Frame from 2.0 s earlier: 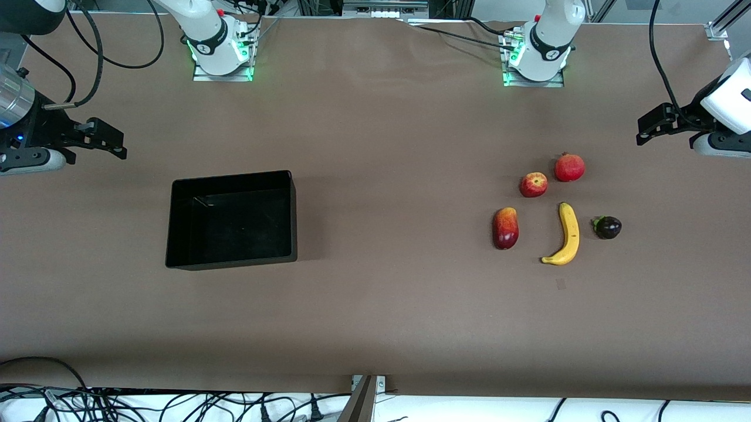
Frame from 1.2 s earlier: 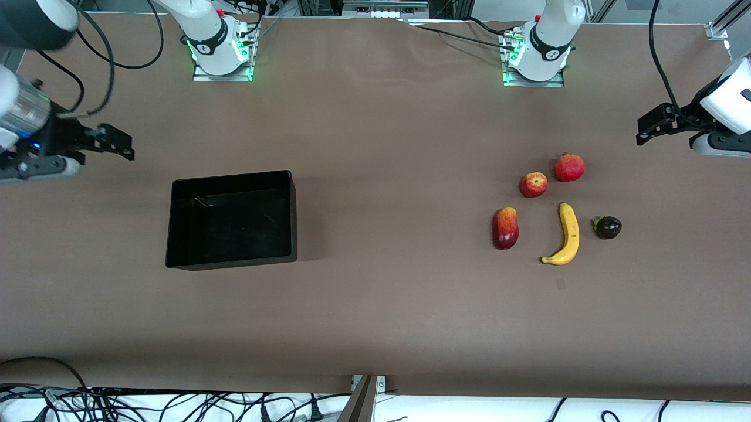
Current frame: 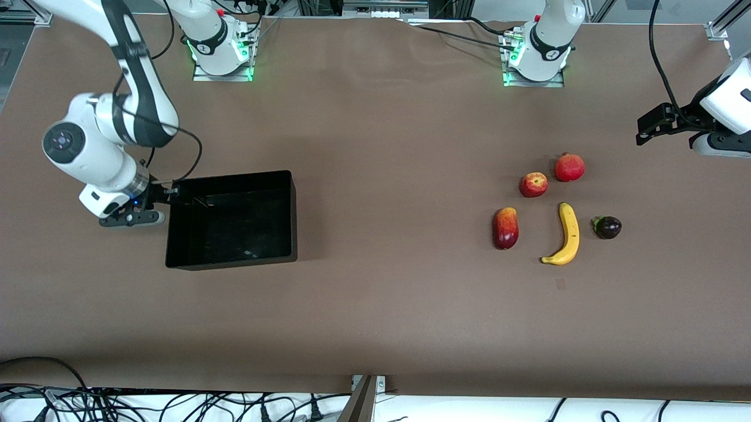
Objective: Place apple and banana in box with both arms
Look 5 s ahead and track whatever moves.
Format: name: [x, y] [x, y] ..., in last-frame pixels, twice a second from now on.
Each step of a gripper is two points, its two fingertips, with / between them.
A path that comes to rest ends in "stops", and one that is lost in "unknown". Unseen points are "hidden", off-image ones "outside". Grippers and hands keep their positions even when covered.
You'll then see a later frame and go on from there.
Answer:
black box: [231, 220] [231, 220] [237, 220] [273, 219] [330, 218] [387, 216] [428, 216] stops
robot's left gripper: [639, 141]/[688, 145] [639, 141]/[688, 145] [639, 141]/[688, 145] [639, 141]/[688, 145] [639, 141]/[688, 145] [637, 138]/[685, 141] [613, 146]/[657, 150] [565, 185]/[603, 187] [531, 185]/[563, 189] [521, 183]/[552, 186] [523, 186]/[543, 189]
robot's right gripper: [153, 209]/[186, 205] [159, 217]/[185, 214] [178, 214]/[179, 214] [213, 215]/[214, 215] [301, 196]/[302, 196] [360, 190]/[361, 191] [373, 199]/[375, 199] [361, 200]/[388, 200] [267, 181]/[308, 184] [167, 144]/[211, 144] [106, 135]/[150, 133]

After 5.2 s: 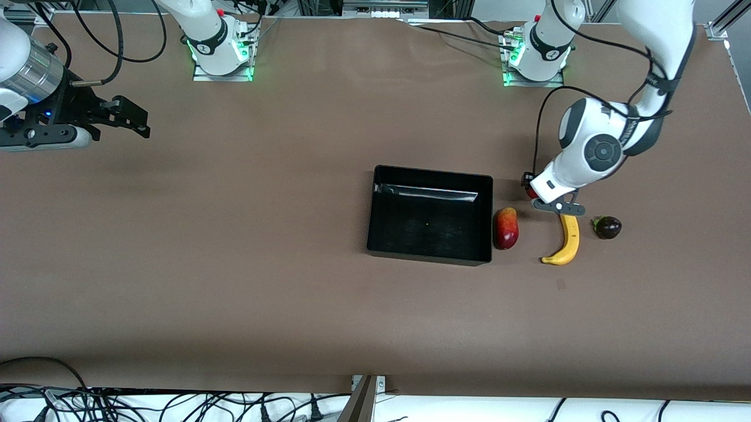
small red apple: [536, 186] [537, 186] hidden hidden hidden [452, 196] [452, 196] [452, 196] hidden hidden hidden
yellow banana: [567, 236] [567, 236] [567, 236] [567, 236] [567, 236] [567, 236] [567, 236] [569, 238] [522, 231] [474, 223] [427, 216]
robot's left gripper: [527, 187]/[548, 190] [503, 184]/[529, 186] [441, 198]/[464, 198] [437, 197]/[461, 197] [471, 199]/[507, 197] [562, 226]/[599, 232] [559, 237]/[585, 244] [567, 240]/[578, 243] [554, 231]/[567, 235] [441, 207]/[454, 207] [419, 215]/[431, 213]

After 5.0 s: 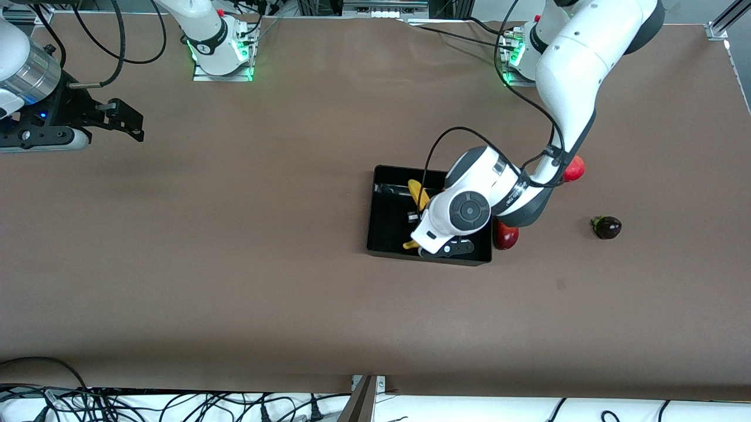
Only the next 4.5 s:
robot's left gripper: [420, 215]/[431, 214] [418, 211]/[431, 210] [430, 222]/[462, 216] [513, 213]/[552, 209] [599, 189]/[643, 196] [655, 159]/[707, 161] [643, 140]/[693, 142] stops

